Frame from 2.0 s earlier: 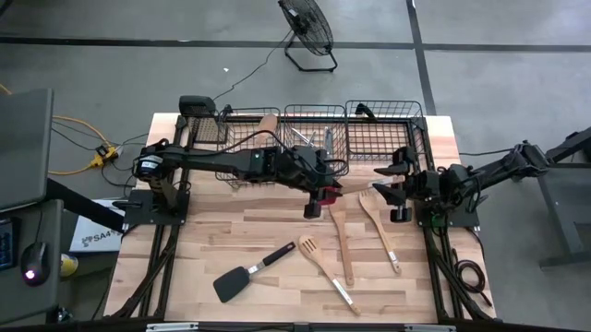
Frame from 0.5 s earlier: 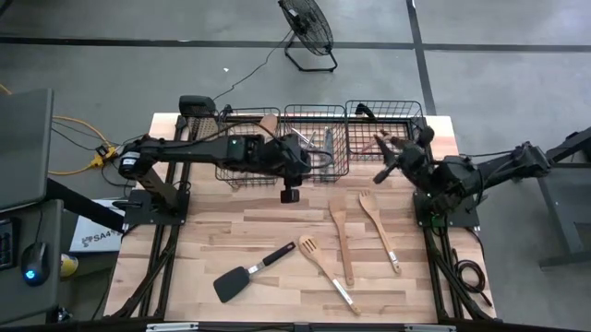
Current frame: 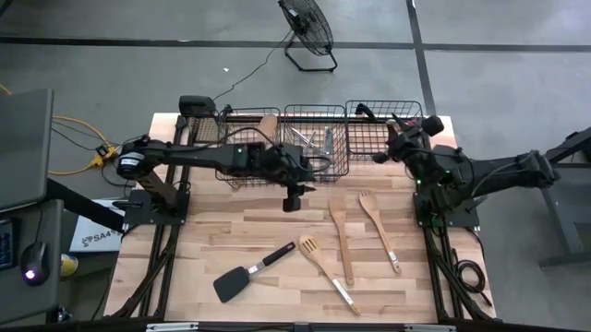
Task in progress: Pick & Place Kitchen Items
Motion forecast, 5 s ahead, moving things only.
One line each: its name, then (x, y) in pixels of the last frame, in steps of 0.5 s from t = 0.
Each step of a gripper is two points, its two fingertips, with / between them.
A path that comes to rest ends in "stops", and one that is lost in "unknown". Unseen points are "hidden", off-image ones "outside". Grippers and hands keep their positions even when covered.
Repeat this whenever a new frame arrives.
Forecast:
red spatula with wooden handle: (392, 133) (389, 126) (386, 120) (384, 120) (384, 123) stops
robot's left gripper: (316, 179)/(316, 187) (297, 181)/(297, 188) (273, 192)/(273, 199) (269, 201)/(269, 208) stops
robot's right gripper: (386, 117)/(389, 115) (374, 112)/(376, 109) (364, 113)/(365, 110) (359, 119)/(360, 116) (365, 126)/(365, 123) (365, 129)/(366, 121) (365, 125)/(367, 118) (368, 124)/(374, 117) (359, 150)/(364, 144) (359, 179)/(362, 175) (380, 217)/(386, 215)

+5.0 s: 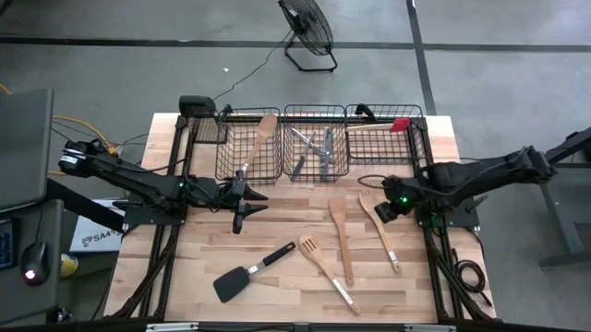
wooden fork: (380, 228) (380, 228) (380, 228) (380, 228) (380, 228) (380, 227) (376, 226) (368, 225) (358, 225) (346, 212) (333, 194)
robot's left gripper: (269, 199)/(269, 207) (269, 199)/(269, 207) (270, 187)/(271, 196) (263, 182)/(264, 190) stops
robot's right gripper: (380, 217)/(386, 215) (380, 225)/(390, 219) (373, 229)/(385, 224) (374, 226)/(386, 220) (373, 228)/(385, 222) (379, 227)/(384, 225) (378, 226)/(381, 225) (364, 222)/(367, 221) (355, 226)/(357, 224) (342, 217)/(344, 214) (332, 203)/(333, 199)

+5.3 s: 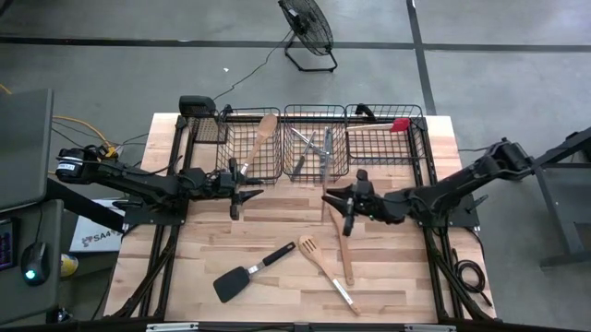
wooden fork: (326, 183) (310, 181) (307, 180) (308, 179) (306, 180) (304, 180) (291, 180) (268, 166) (256, 141) (256, 127) (257, 131)
robot's left gripper: (263, 183)/(264, 191) (270, 182)/(269, 196) (296, 181)/(296, 197) (307, 183)/(307, 199) (305, 189)/(305, 195) (304, 190)/(305, 196) (289, 192)/(288, 198) (268, 184)/(267, 191) (256, 149)/(258, 154) (249, 142)/(253, 146) (246, 147)/(250, 150)
robot's right gripper: (323, 196)/(324, 192) (306, 191)/(307, 187) (303, 189)/(303, 185) (304, 187)/(304, 183) (304, 185)/(304, 181) (303, 189)/(305, 178) (310, 198)/(313, 184) (315, 201)/(318, 187) stops

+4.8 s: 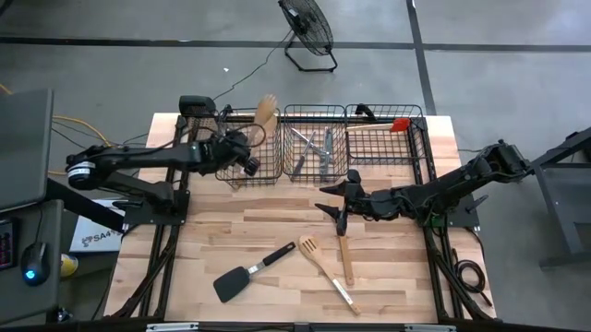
wooden fork: (257, 129) (257, 134) (257, 138) (256, 140) (255, 141) stops
robot's left gripper: (246, 145)/(250, 148) (246, 150)/(250, 153) (245, 154)/(249, 157) (244, 156)/(248, 159) (243, 157)/(247, 160) (243, 161)/(247, 163) (243, 160)/(249, 164) (244, 161)/(248, 163) (246, 161)/(246, 161) (247, 154)/(247, 154) (255, 149)/(255, 149)

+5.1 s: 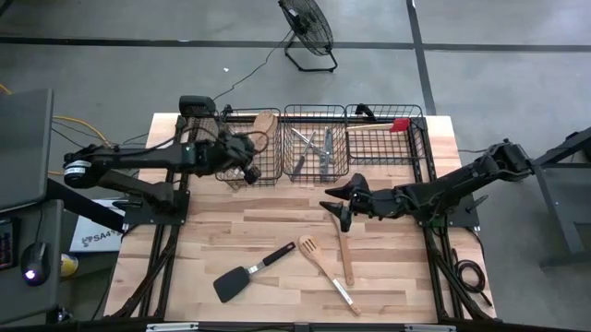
robot's left gripper: (257, 150)/(257, 150) (267, 161)/(267, 161) (265, 168)/(265, 168) (261, 177)/(261, 177) (245, 177)/(245, 177) stops
robot's right gripper: (320, 203)/(324, 193) (326, 201)/(330, 192) (326, 208)/(329, 202) (324, 215)/(327, 211) (323, 219)/(325, 215) (317, 221)/(319, 217) (327, 221)/(331, 218) (338, 226)/(346, 222) (336, 236)/(347, 231) (332, 239)/(341, 233) (335, 233)/(346, 230)

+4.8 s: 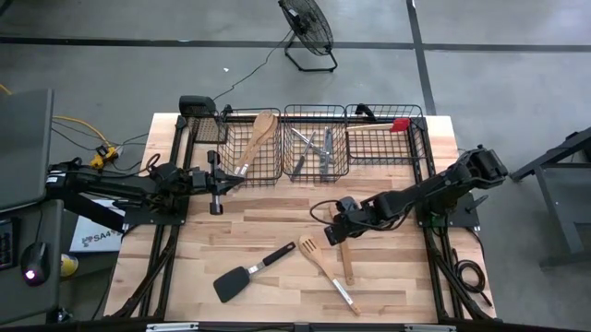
flat wooden spatula: (343, 237) (342, 237) (341, 237) (340, 237) (340, 238) (340, 238) (343, 223) (346, 203) (349, 194) (357, 199) (363, 203)
robot's right gripper: (332, 235)/(342, 231) (344, 225)/(356, 222) (342, 229)/(354, 226) (341, 227)/(353, 224) (335, 236)/(347, 232) (338, 238)/(344, 236) (341, 234)/(345, 232) (340, 213)/(344, 211) (348, 193)/(351, 190) (359, 211)/(357, 206) (361, 212)/(359, 207)

